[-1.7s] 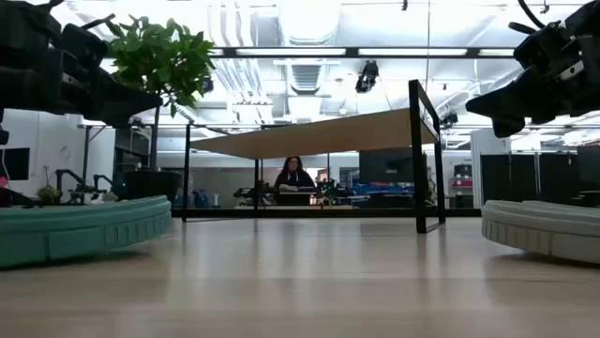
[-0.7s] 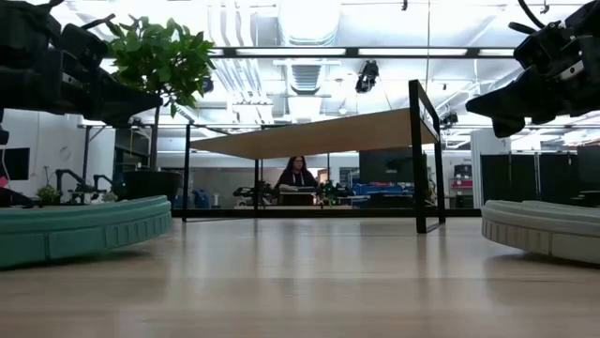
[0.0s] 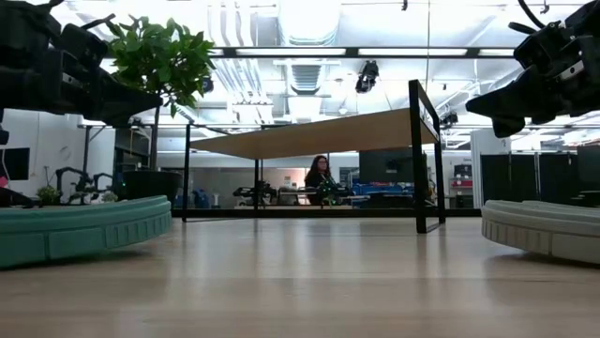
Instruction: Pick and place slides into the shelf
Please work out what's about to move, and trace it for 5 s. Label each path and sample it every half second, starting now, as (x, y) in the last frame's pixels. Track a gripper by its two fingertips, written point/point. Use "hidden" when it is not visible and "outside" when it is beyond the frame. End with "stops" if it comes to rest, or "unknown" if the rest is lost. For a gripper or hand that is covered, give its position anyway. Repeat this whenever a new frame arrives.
robot's left gripper: (160, 114)/(160, 114) (160, 114)/(160, 114) (160, 114)/(160, 114) (160, 114)/(160, 114) (160, 112)/(160, 112) (158, 40)/(158, 40) outside outside outside (221, 11)/outside (223, 15)/outside
robot's right gripper: (466, 107)/(466, 107) (466, 107)/(466, 107) (466, 107)/(466, 107) (465, 104)/(465, 104) (462, 78)/(462, 78) (474, 13)/(474, 13) outside/(443, 2) outside/(408, 6) (461, 15)/(448, 38) (542, 32)/(523, 60) outside

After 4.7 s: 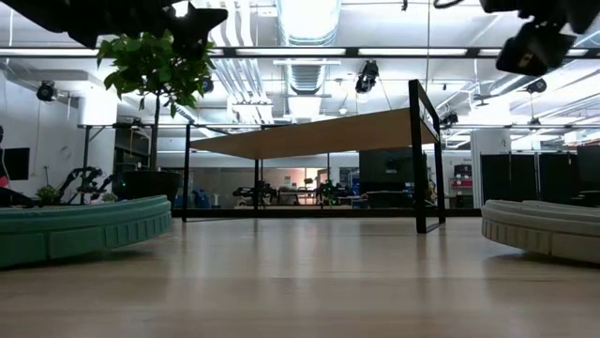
white slide sandal: (574, 215) (574, 215) (574, 215) (574, 215) (581, 210) (587, 194) (576, 159) (507, 104) (438, 49) (376, 8) (356, 28)
robot's left gripper: (223, 15)/outside (223, 13)/outside (227, 15)/outside (236, 33)/(224, 13) (245, 44)/(234, 25) (248, 48)/(238, 29) stops
robot's right gripper: (587, 34)/(561, 64) outside outside outside outside outside outside outside outside outside (374, 6)/(374, 6)

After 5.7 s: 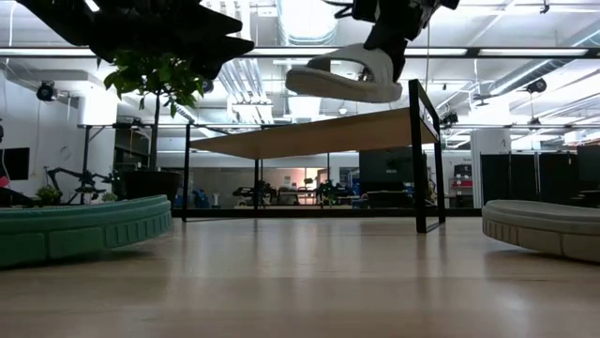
white slide sandal: (345, 76) (357, 87) (365, 86) (367, 90) stops
robot's right gripper: (367, 51)/(367, 51) (378, 58)/(378, 59) (387, 59)/(387, 60) (390, 65)/(390, 67) (395, 66)/(395, 79) (407, 36)/(405, 51) outside outside outside outside outside

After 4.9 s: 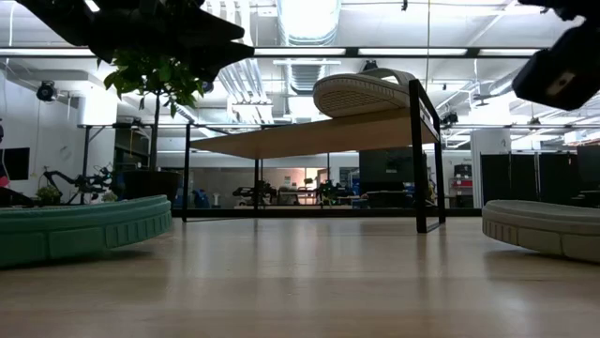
white slide sandal: (557, 229) (557, 229) (557, 229) (560, 227) (566, 219) (564, 161) (551, 54) hidden hidden hidden hidden
robot's left gripper: (249, 51)/(241, 35) (250, 50)/(241, 34) (250, 50)/(241, 34) (250, 50)/(241, 34) (250, 50)/(241, 34) (250, 50)/(241, 34) (250, 48)/(241, 32) (250, 48)/(242, 32) (228, 27)/(220, 9) (218, 27)/(209, 8) (217, 35)/(207, 17)
robot's right gripper: outside outside outside outside outside outside outside outside outside (311, 8)/(311, 8) (308, 49)/(308, 49)

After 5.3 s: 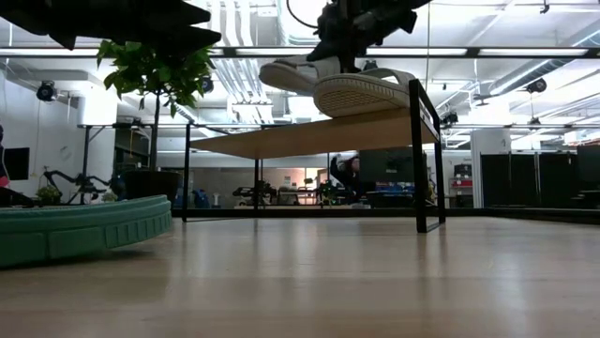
white slide sandal: (307, 77) (311, 85) (315, 92) (314, 100) (314, 101) (313, 103) stops
robot's right gripper: (310, 59)/(310, 59) (314, 73)/(314, 73) (317, 75)/(317, 75) (315, 82)/(315, 82) (315, 83)/(315, 84) (320, 81)/(323, 94) (326, 81)/(330, 95) (332, 64)/(334, 75) (319, 63)/(319, 69) (292, 77)/(292, 77) (288, 96)/(288, 96)

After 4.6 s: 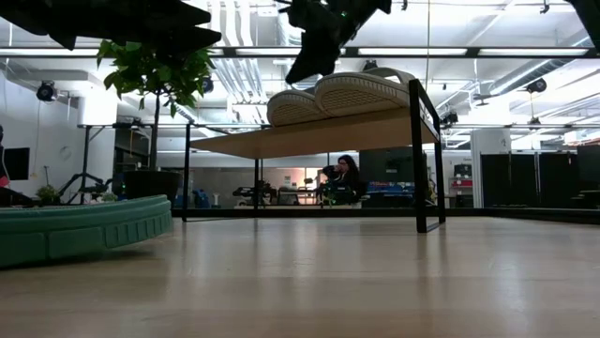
white slide sandal: (367, 94) (369, 93) (370, 93) (371, 93) (372, 93) (378, 92) stops
robot's left gripper: (217, 36)/(208, 20) (217, 36)/(208, 19) (218, 36)/(208, 19) (218, 36)/(208, 19) (218, 36)/(208, 19) (218, 36)/(209, 20) (218, 38)/(210, 22) (217, 45)/(210, 29) (218, 45)/(212, 29) (229, 65)/(223, 54) (207, 32)/(196, 4)
robot's right gripper: (289, 78)/(289, 78) (287, 103)/(287, 103) (305, 107)/(305, 107) (300, 104)/(300, 104) (293, 107)/(293, 107) (299, 106)/(299, 106) (288, 16)/(288, 16) outside outside outside outside

